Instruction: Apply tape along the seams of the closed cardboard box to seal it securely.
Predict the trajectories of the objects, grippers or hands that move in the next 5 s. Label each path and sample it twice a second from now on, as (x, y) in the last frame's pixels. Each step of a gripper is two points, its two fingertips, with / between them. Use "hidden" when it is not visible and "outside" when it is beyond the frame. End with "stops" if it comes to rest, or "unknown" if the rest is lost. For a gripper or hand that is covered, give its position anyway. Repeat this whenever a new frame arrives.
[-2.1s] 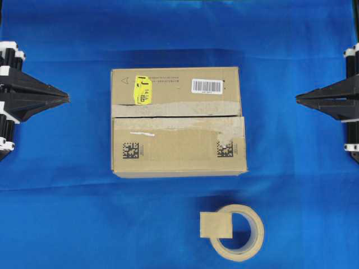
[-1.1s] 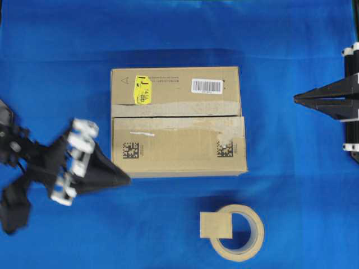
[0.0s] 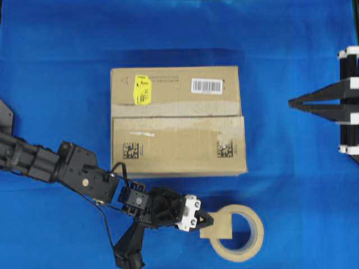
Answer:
tan piece of tape: (216, 225) (216, 225) (219, 224) (218, 203) (206, 159) (186, 119) (181, 117) stops
robot's left gripper: (214, 225)/(198, 223) (207, 224)/(205, 224) (210, 226)/(208, 225) (215, 215)/(213, 215) (197, 144)/(196, 144) (181, 118)/(180, 118) (171, 116)/(169, 117) (171, 116)/(169, 117) (169, 117)/(167, 118) (167, 118)/(165, 118) (166, 118)/(164, 119)
robot's right gripper: (296, 108)/(296, 102) (294, 109)/(293, 104) (291, 111)/(290, 106) (290, 111)/(290, 106) (290, 111)/(289, 106) (285, 113)/(285, 107) (279, 115)/(278, 109) (254, 115)/(254, 110) (196, 109)/(196, 89) (181, 113)/(182, 92) (177, 122)/(179, 103)

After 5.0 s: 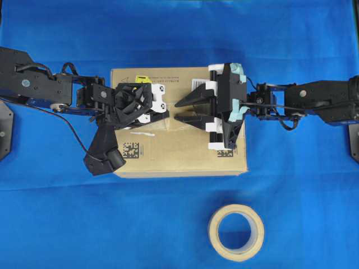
tan piece of tape: (182, 116) (182, 116) (181, 116) (178, 116) (176, 115) (175, 115) (175, 114) stops
robot's left gripper: (166, 118)/(164, 119) (166, 118)/(164, 119) (180, 111)/(159, 119) (184, 112)/(160, 119) (179, 114)/(153, 119) (177, 115)/(150, 120) (175, 116)/(148, 121) (173, 116)/(147, 121) (168, 115)/(141, 120) (175, 110)/(166, 121) (172, 112)/(171, 115)
robot's right gripper: (177, 122)/(179, 103) (177, 122)/(179, 103) (177, 122)/(179, 103) (178, 122)/(179, 103) (178, 123)/(180, 104) (179, 123)/(180, 104) (179, 123)/(181, 104) (180, 123)/(181, 104) (180, 123)/(181, 104) (183, 118)/(184, 100) (179, 100)/(179, 96)

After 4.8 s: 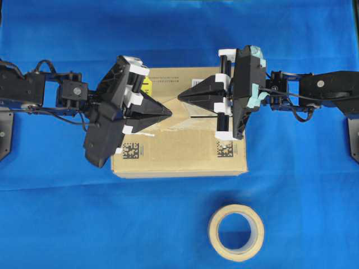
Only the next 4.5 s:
robot's left gripper: (171, 113)/(170, 116) (175, 114)/(175, 117) (174, 111)/(174, 114) (157, 113)/(157, 116) (163, 112)/(163, 115) (169, 123)/(169, 126) (167, 127)/(167, 130) (147, 125)/(147, 128) (132, 111)/(131, 115) (62, 105)/(61, 109)
robot's right gripper: (182, 100)/(183, 96) (170, 103)/(171, 99) (169, 109)/(169, 105) (182, 115)/(183, 110) (186, 111)/(186, 107) (165, 116)/(165, 112) (170, 126)/(170, 122) (189, 129)/(189, 125) (220, 117)/(220, 112) (299, 116)/(298, 111)

